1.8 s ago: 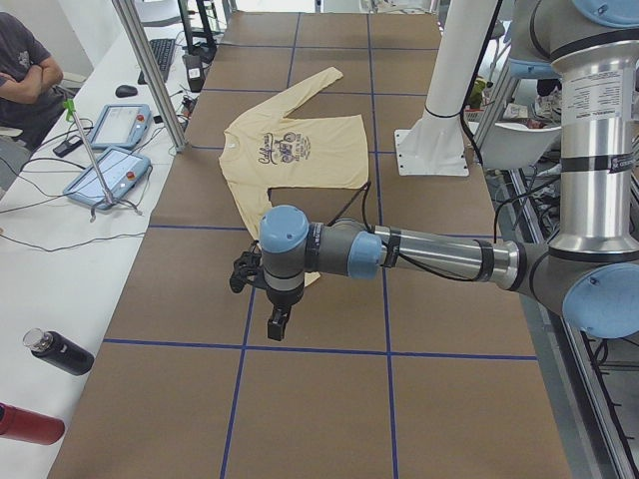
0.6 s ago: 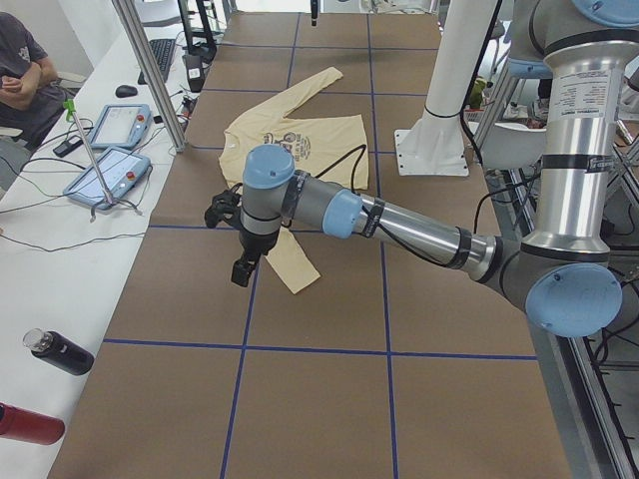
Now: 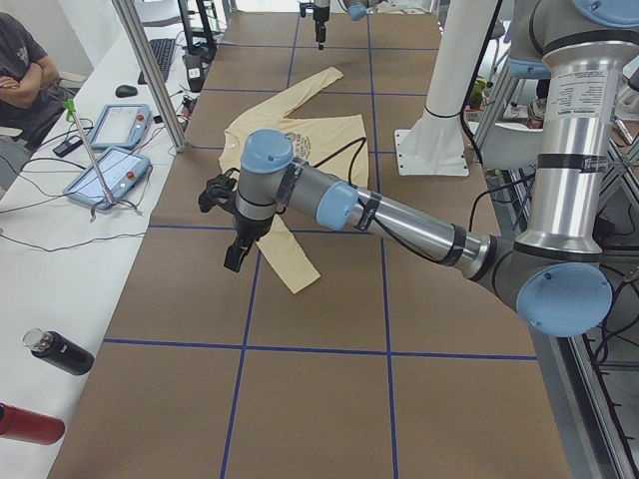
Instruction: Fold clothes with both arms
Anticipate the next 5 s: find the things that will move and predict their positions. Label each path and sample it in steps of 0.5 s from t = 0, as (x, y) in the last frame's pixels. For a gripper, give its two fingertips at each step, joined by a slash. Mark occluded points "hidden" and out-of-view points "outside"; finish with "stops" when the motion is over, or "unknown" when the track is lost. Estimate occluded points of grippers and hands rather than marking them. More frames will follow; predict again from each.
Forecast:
robot's left gripper: (235, 269)/(254, 241) (241, 268)/(259, 240) (244, 266)/(262, 236) (245, 265)/(263, 235) (247, 265)/(264, 236) (251, 264)/(268, 234) stops
robot's right gripper: (324, 52)/(321, 45) (334, 63)/(329, 56) (329, 70)/(325, 62) (332, 71)/(327, 63) (334, 71)/(329, 62) (336, 71)/(331, 60) (338, 75)/(333, 65) (339, 75)/(334, 66) (338, 76)/(334, 68) (336, 78)/(334, 74) (331, 74)/(331, 72)

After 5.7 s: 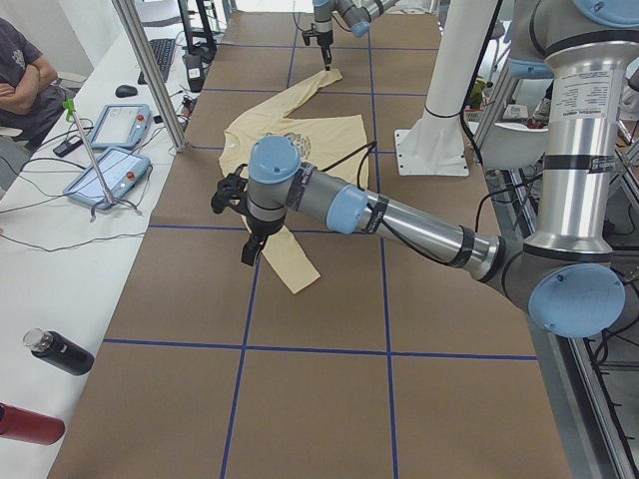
robot's left gripper: (252, 260)/(269, 230) (253, 257)/(270, 227) (254, 256)/(271, 226) (254, 254)/(271, 224) (254, 253)/(271, 223) (254, 251)/(271, 221) (255, 249)/(272, 219) (255, 246)/(271, 215) (254, 248)/(270, 216) stops
robot's right gripper: (329, 70)/(329, 70) (330, 70)/(329, 67) (332, 71)/(329, 63) (336, 76)/(332, 67) (336, 76)/(334, 71) (334, 74)/(333, 73) (318, 60)/(318, 59) (297, 55)/(297, 55) (276, 59)/(276, 59) (262, 90)/(262, 90) (264, 117)/(264, 116)

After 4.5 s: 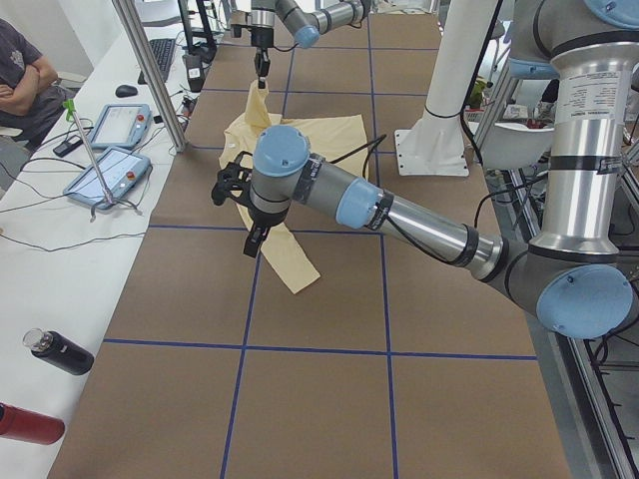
robot's left gripper: (253, 250)/(269, 219) (253, 251)/(269, 219) (253, 255)/(268, 223) (252, 256)/(268, 224) (251, 250)/(264, 217) (249, 244)/(257, 212) (268, 240)/(270, 212) (296, 261)/(295, 235) (300, 287)/(298, 261) (305, 290)/(305, 267) (305, 288)/(305, 267)
robot's right gripper: (262, 86)/(261, 86) (264, 115)/(264, 115) (262, 128)/(262, 128) (260, 138)/(257, 132) (261, 133)/(260, 124) (269, 105)/(270, 94) (288, 78)/(287, 65) (295, 64)/(293, 51) (301, 65)/(298, 52) stops

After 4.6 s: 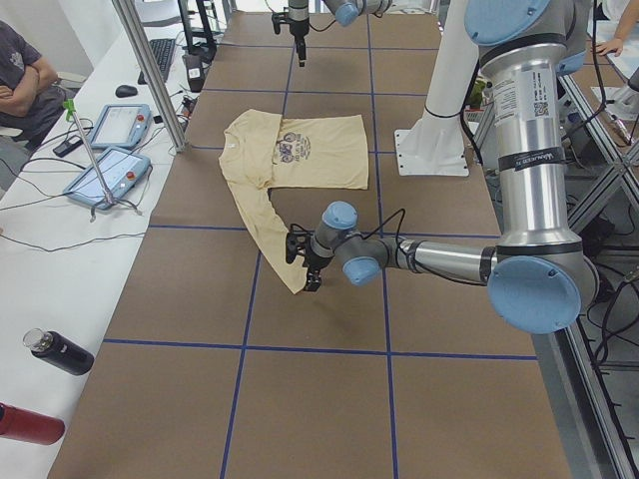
yellow long-sleeve shirt: (287, 166) (287, 166) (287, 166) (287, 166) (287, 166) (287, 166) (287, 164) (287, 161) (289, 156) stops
robot's left gripper: (306, 289)/(305, 267) (305, 288)/(304, 267) (304, 289)/(304, 269) (304, 290)/(304, 271) (305, 289)/(305, 275) (305, 284)/(305, 277) (306, 260)/(306, 260) (302, 209)/(302, 209) (278, 138)/(278, 138) (285, 88)/(285, 88) (278, 101)/(278, 101)
robot's right gripper: (302, 67)/(300, 54) (303, 68)/(300, 55) (304, 69)/(301, 56) (304, 69)/(301, 56) (304, 70)/(301, 57) (305, 70)/(301, 57) (305, 70)/(302, 57) (314, 65)/(311, 52) (324, 59)/(322, 46) stops

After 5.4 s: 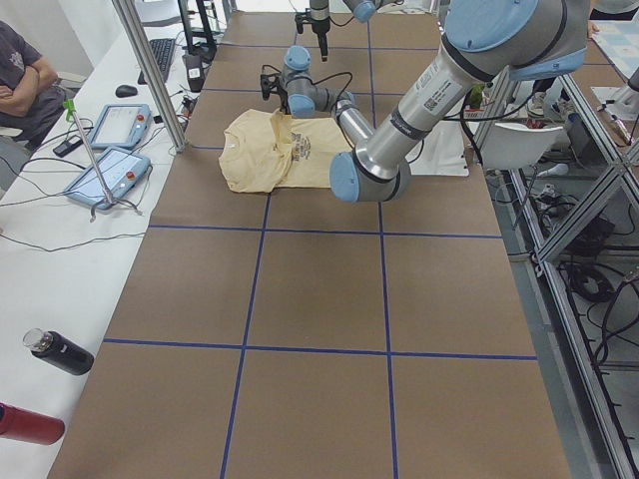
robot's left gripper: (283, 110)/(283, 110) (297, 110)/(297, 109) (306, 111)/(306, 108) (306, 115)/(306, 94) (313, 129)/(312, 108) (323, 128)/(322, 107) stops
robot's right gripper: (325, 61)/(323, 48) (325, 62)/(322, 48) (325, 62)/(322, 49) (322, 65)/(319, 53) (326, 77)/(325, 67) (347, 101)/(346, 90) (361, 116)/(358, 104) (361, 122)/(358, 111) (362, 122)/(360, 115) stops

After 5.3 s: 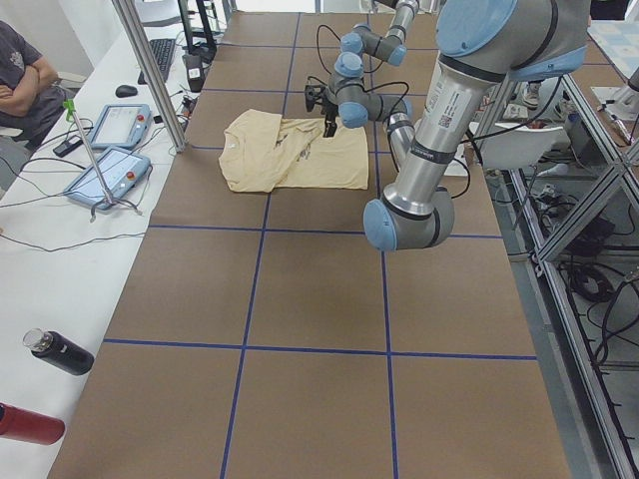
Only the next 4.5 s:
robot's left gripper: (325, 136)/(323, 115) (347, 169)/(345, 150) (368, 186)/(364, 169) (368, 186)/(364, 171) (365, 186)/(361, 171) (364, 188)/(360, 173) (364, 190)/(361, 177) (365, 191)/(362, 179) stops

